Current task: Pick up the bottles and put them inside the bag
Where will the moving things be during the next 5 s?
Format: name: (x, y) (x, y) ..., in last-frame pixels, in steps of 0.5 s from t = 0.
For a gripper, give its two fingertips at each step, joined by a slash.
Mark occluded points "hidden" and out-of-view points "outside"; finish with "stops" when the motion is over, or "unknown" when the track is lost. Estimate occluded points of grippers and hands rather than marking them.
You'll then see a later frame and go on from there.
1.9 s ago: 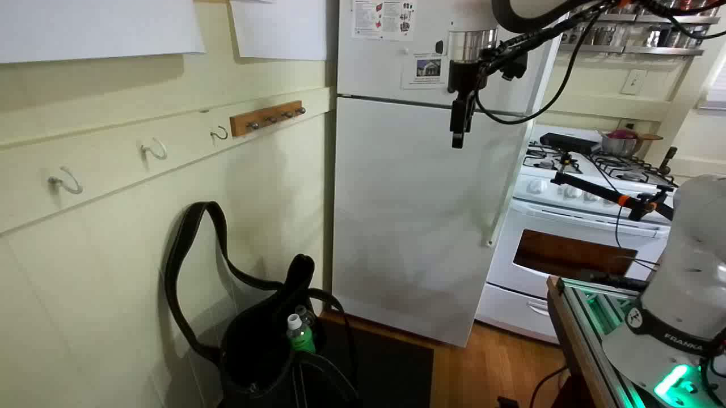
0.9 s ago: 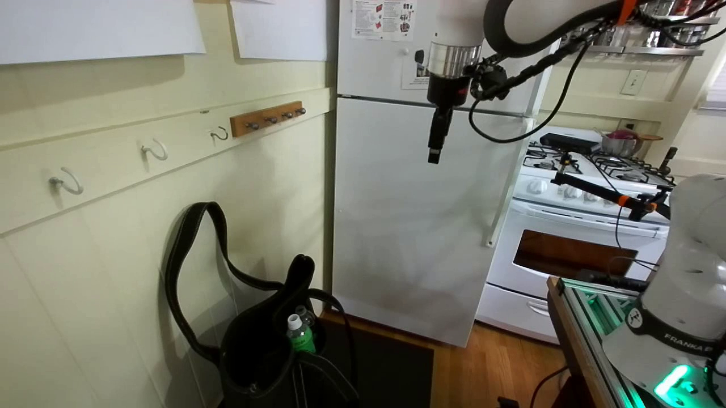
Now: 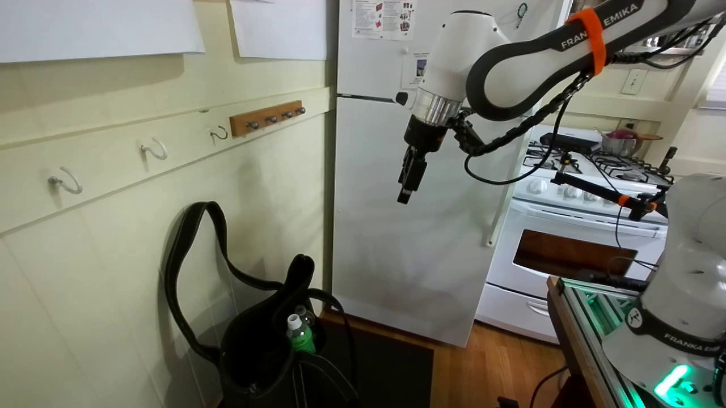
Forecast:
green bottle with white cap: (302, 343) (302, 343) (302, 343) (302, 343) (302, 343) (302, 343) (302, 343) (302, 343) (302, 341) (301, 330) (301, 319)
gripper: (402, 183)/(402, 202) (393, 207)/(395, 226) (360, 254)/(367, 273) (348, 270)/(355, 288) (339, 279)/(344, 299) (323, 299)/(327, 323) (304, 304)/(307, 330) (293, 318)/(295, 333) (292, 320)/(293, 330) (288, 308)/(290, 318) (293, 284)/(295, 294)

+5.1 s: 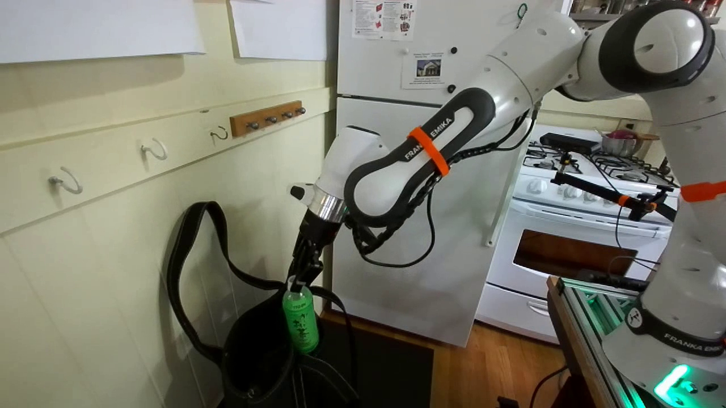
green bottle with white cap: (301, 317) (291, 313) (281, 308) (270, 311) (255, 330) (250, 349) hidden hidden hidden hidden hidden
gripper: (293, 281)/(295, 291) (289, 254)/(292, 264) (278, 257)/(284, 268) (266, 271)/(275, 282) (250, 293)/(259, 304) (245, 313)/(255, 324) (242, 312)/(263, 334) (260, 305)/(277, 329) (296, 291)/(302, 314) (312, 293)/(311, 316) (316, 295)/(313, 319)

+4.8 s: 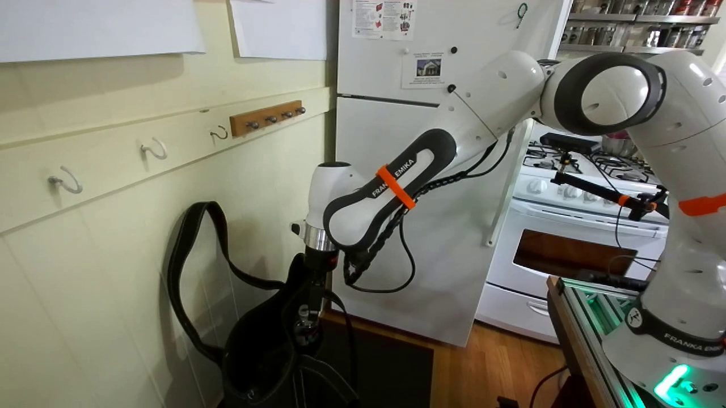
gripper: (316, 295)/(314, 318) (313, 295)/(311, 320) (311, 304)/(311, 318) (310, 308)/(310, 308) (307, 301)/(308, 312) (304, 292)/(305, 318) (304, 299)/(305, 326) (299, 306)/(300, 333) (298, 319)/(299, 331) (297, 317)/(297, 327) (291, 307)/(291, 317)

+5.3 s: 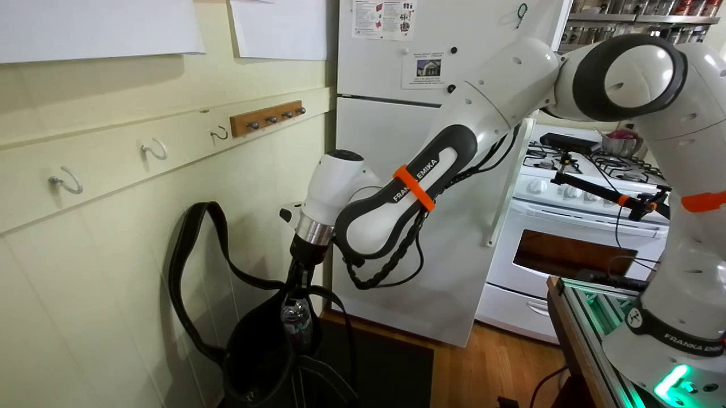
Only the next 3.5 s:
clear plastic water bottle: (297, 322) (294, 297) (275, 291) (271, 301) (265, 350) (257, 372) (267, 369) (275, 369)
gripper: (290, 294)/(290, 304) (289, 266)/(291, 276) (276, 256)/(279, 267) (274, 264)/(278, 274) (275, 272)/(282, 287) (277, 269)/(290, 294) (299, 271)/(306, 292) (320, 264)/(317, 288)

